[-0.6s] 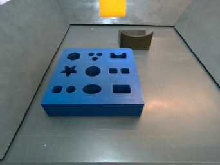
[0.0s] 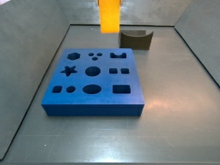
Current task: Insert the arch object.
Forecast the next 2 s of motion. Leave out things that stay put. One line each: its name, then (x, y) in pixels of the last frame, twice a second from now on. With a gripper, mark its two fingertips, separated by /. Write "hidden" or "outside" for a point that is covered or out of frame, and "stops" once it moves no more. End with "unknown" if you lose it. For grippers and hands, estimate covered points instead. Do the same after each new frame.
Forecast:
yellow arch block: (110, 10) (116, 27) (121, 41) (117, 47) (113, 54)
blue shape board: (95, 82) (95, 82) (94, 82) (90, 84) (86, 86)
robot gripper: (98, 5)/(121, 5) (105, 24)/(127, 23) (110, 40)/(131, 39) (107, 47)/(127, 46) (103, 53)/(123, 54)

